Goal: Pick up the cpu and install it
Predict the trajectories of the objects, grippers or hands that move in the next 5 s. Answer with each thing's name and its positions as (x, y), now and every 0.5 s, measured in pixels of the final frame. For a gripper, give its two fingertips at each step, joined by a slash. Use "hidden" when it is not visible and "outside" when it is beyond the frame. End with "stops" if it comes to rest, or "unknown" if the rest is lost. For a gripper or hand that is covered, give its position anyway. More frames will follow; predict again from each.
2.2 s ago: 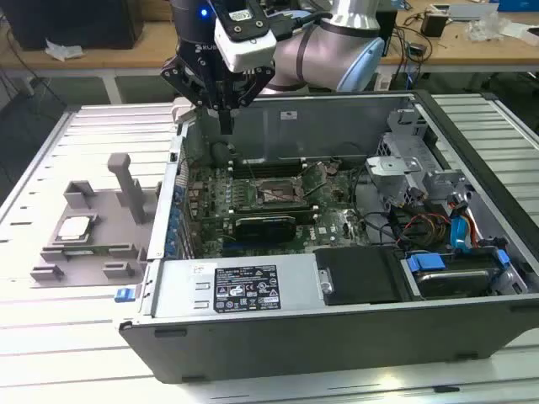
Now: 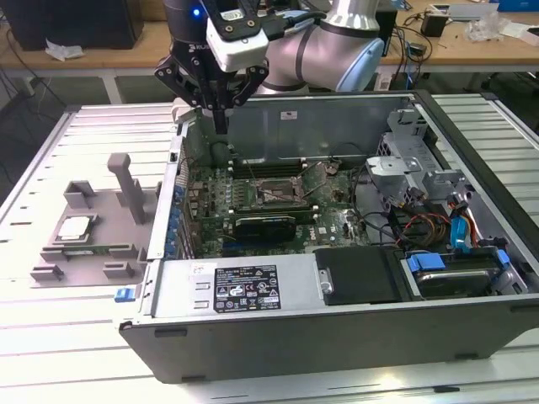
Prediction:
gripper: (223, 131)/(223, 131) (218, 129)/(217, 129) (208, 128)/(208, 128) (197, 127)/(197, 127) (188, 127)/(188, 127) (181, 127)/(181, 127) (172, 127)/(172, 127) (164, 126)/(164, 126) (156, 126)/(155, 126) (147, 126)/(146, 126) (135, 126)/(134, 126)

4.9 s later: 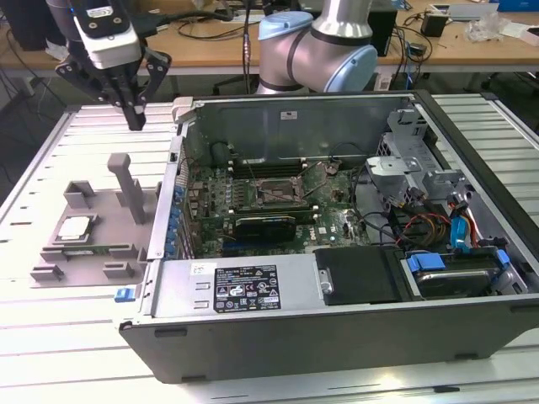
gripper: (137, 126)/(137, 126) (124, 125)/(123, 125) (104, 125)/(104, 125) (87, 127)/(86, 127) (78, 133)/(78, 133) (72, 138)/(72, 138) (66, 144)/(65, 144) (64, 152)/(63, 152) (66, 158)/(65, 158) stops

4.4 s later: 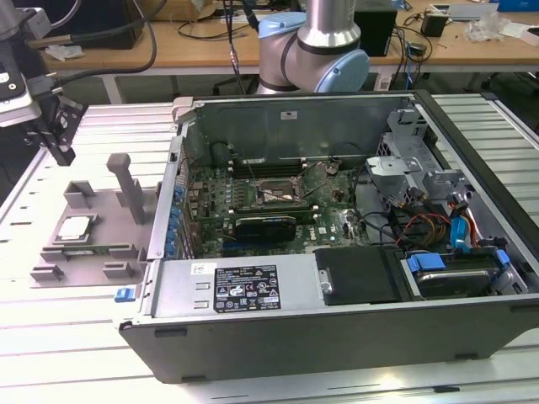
gripper: (66, 160)/(66, 160) (66, 160)/(66, 160) (66, 160)/(66, 160) (66, 160)/(66, 160) (62, 164)/(61, 164) (58, 174)/(58, 174) (59, 183)/(58, 183) (60, 191)/(59, 191) (61, 196)/(61, 196) (62, 200)/(62, 200) (63, 207)/(63, 207)

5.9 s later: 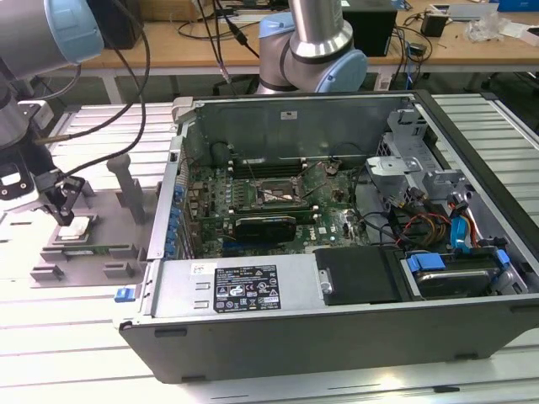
gripper: (66, 220)/(65, 220) (68, 222)/(68, 222) (69, 224)/(68, 224) (70, 224)/(67, 224) (78, 223)/(59, 224) (84, 222)/(52, 223) (85, 223)/(52, 224) (87, 226)/(54, 226) stops

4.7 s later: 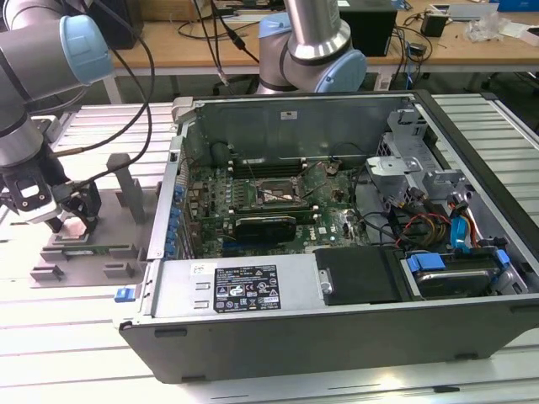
silver square CPU: (74, 227) (74, 227) (74, 227) (74, 227) (73, 227) (71, 225) (70, 224) (69, 222) (63, 215) (55, 204) (48, 193)
gripper: (91, 226)/(58, 227) (90, 226)/(57, 227) (90, 226)/(57, 227) (89, 226)/(59, 227) (88, 226)/(60, 227) (88, 226)/(60, 227) (87, 226)/(61, 227) (84, 221)/(57, 222) (78, 211)/(51, 212) (72, 201)/(44, 202) (66, 190)/(37, 191)

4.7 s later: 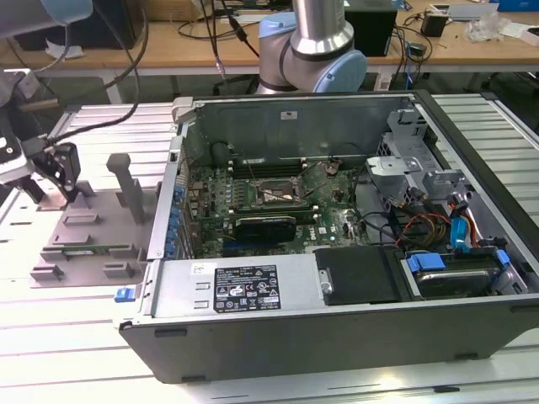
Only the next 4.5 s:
silver square CPU: (52, 200) (45, 189) (37, 177) (28, 164) (17, 147) (7, 128) (5, 115) (19, 114) (37, 114) (58, 114)
gripper: (70, 197)/(41, 198) (62, 184)/(33, 185) (57, 174)/(27, 175) (51, 164)/(20, 165) (41, 147)/(8, 148) (29, 126)/outside (20, 110)/outside (42, 111)/(5, 112) (62, 111)/(25, 112) (80, 112)/(44, 113)

